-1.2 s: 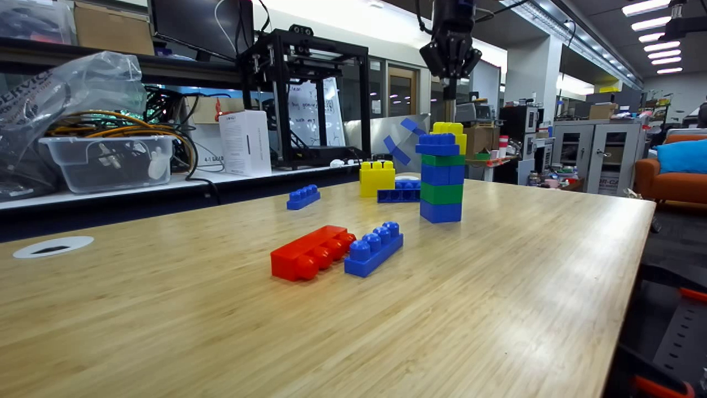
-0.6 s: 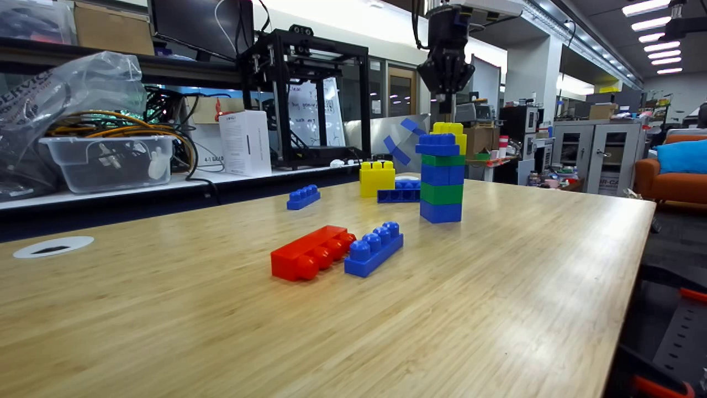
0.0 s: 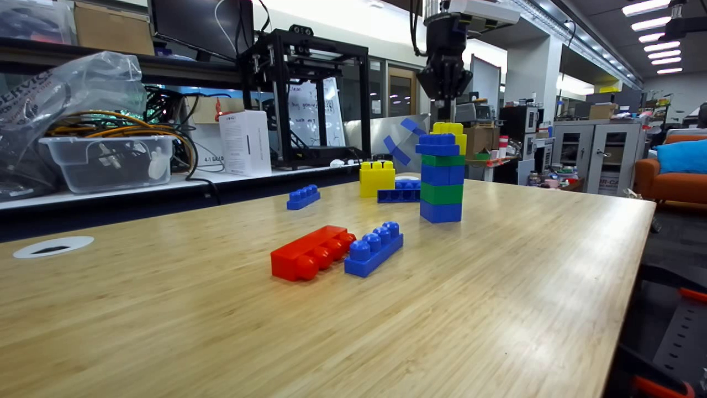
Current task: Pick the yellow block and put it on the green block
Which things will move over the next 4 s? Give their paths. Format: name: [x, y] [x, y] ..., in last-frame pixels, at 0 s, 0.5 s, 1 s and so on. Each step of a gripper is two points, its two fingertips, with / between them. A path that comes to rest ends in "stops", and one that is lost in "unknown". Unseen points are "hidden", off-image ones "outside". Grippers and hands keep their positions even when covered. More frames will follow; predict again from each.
gripper: [444, 120]/[444, 120] [447, 123]/[446, 123] [447, 123]/[446, 123] [444, 119]/[444, 119] [434, 98]/[434, 98] [431, 88]/[430, 88] [439, 87]/[423, 86] [447, 83]/[416, 80] [447, 83]/[416, 80]

